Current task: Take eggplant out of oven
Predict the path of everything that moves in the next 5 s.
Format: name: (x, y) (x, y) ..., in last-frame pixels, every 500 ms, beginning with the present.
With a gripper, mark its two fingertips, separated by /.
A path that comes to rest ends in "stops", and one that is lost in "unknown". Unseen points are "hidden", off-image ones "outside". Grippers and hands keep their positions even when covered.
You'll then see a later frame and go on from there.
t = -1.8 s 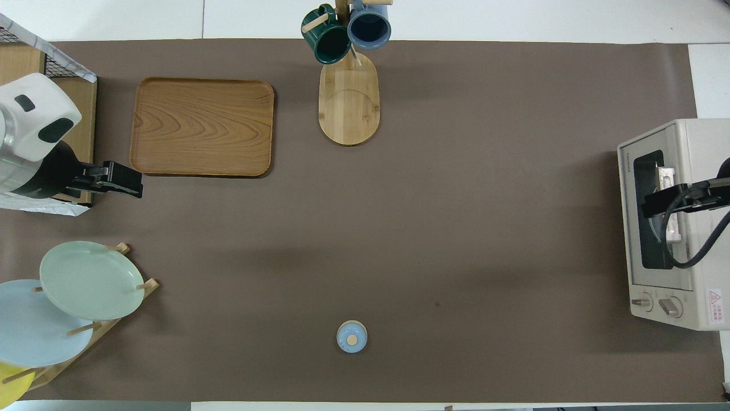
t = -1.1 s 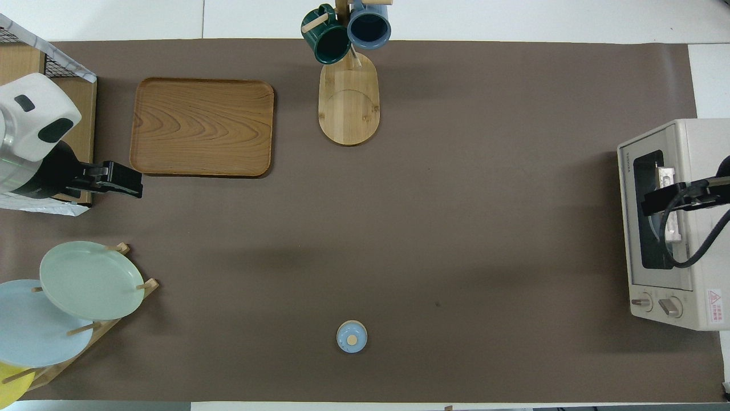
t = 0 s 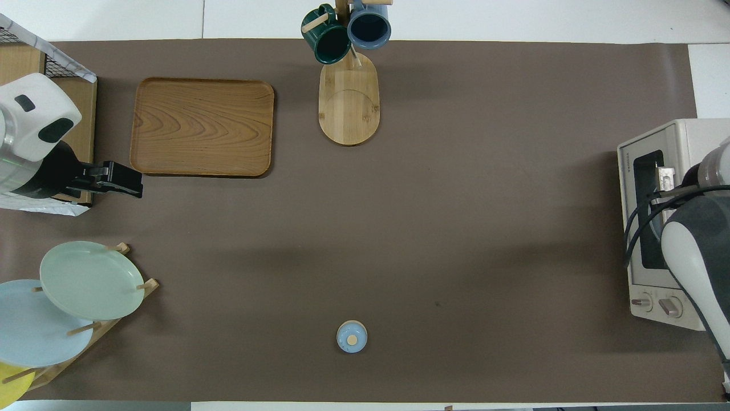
toaster oven door: (655, 208) (655, 208) (655, 208) (639, 209) (613, 211) (596, 213) stops
robot's right gripper: (668, 203)/(668, 204) (672, 207)/(671, 207) (673, 209)/(673, 210) (646, 208)/(645, 209) (580, 202)/(580, 202) (552, 204)/(552, 205) (546, 206)/(546, 206) (542, 202)/(541, 203) (600, 205)/(583, 206) (604, 218)/(588, 219) (602, 224)/(600, 225)

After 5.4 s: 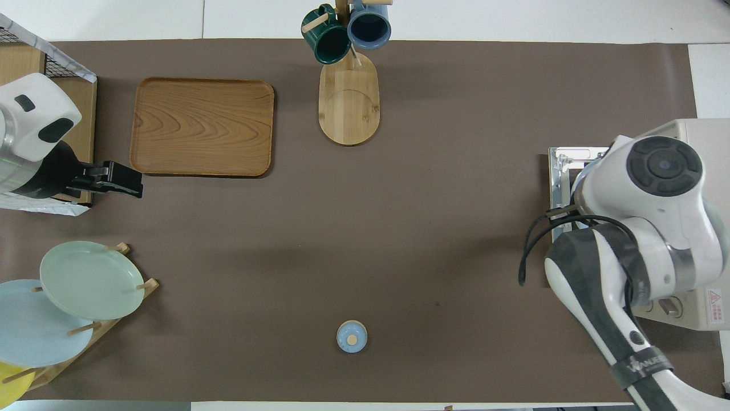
toaster oven door: (591, 215) (591, 215) (591, 215) (591, 215) (591, 215) (591, 215) (591, 215) (591, 215) (593, 214) (620, 211) (637, 209)
light blue plate: (613, 204) hidden (398, 210) (365, 220) stops
dark purple eggplant: hidden hidden (418, 219) (384, 228) (375, 231) hidden (379, 233) stops
robot's left gripper: (135, 189)/(77, 190) (135, 189)/(77, 190) (135, 189)/(77, 190) (135, 189)/(77, 190) (135, 189)/(77, 190) (142, 190)/(83, 190) (241, 205)/(186, 202) (362, 220)/(315, 217) (389, 226)/(348, 225) (389, 224)/(350, 224) (390, 226)/(354, 225)
robot's right gripper: (575, 215)/(574, 216) (449, 205)/(448, 205) (343, 221)/(342, 221) (323, 227)/(320, 227) (354, 215)/(335, 217) (472, 205)/(471, 205) (536, 207)/(536, 207) (537, 217)/(536, 217) (547, 215)/(547, 215) (596, 207)/(596, 207) (658, 208)/(658, 208)

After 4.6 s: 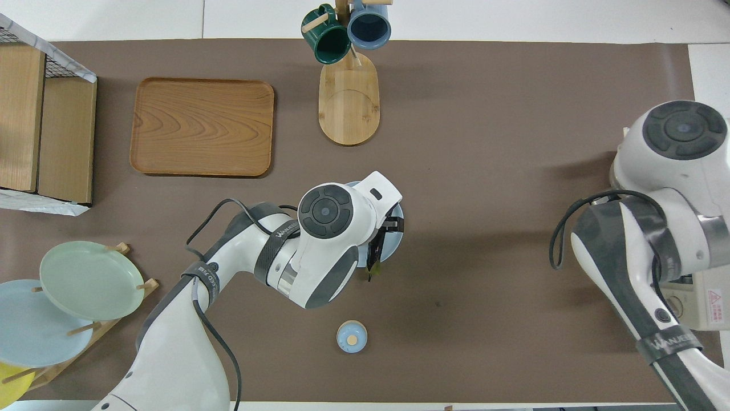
toaster oven door: (628, 210) (640, 209) (640, 209) (640, 209) (642, 209) (655, 208) stops
dark purple eggplant: (379, 233) (379, 233) (379, 233) (378, 233) (373, 229) (342, 207) (242, 150) (198, 134) (192, 122) (200, 121) (202, 122)
robot's left gripper: (390, 224)/(351, 224) (389, 226)/(355, 226) (391, 229)/(360, 228) (389, 229)/(363, 229) (381, 227)/(365, 227) (353, 203)/(337, 205) (238, 142)/(221, 144) (188, 128)/(172, 130) (200, 117)/(185, 119) (204, 109)/(167, 113) (146, 126)/(93, 132)
robot's right gripper: (622, 203)/(621, 203) (666, 214)/(665, 214) (635, 210)/(634, 210) (615, 213)/(614, 213) (632, 215)/(631, 215) (653, 217)/(652, 217) (651, 199)/(629, 203) (663, 194)/(605, 202) (669, 192)/(611, 198) (686, 193)/(627, 197) (704, 196)/(644, 198)

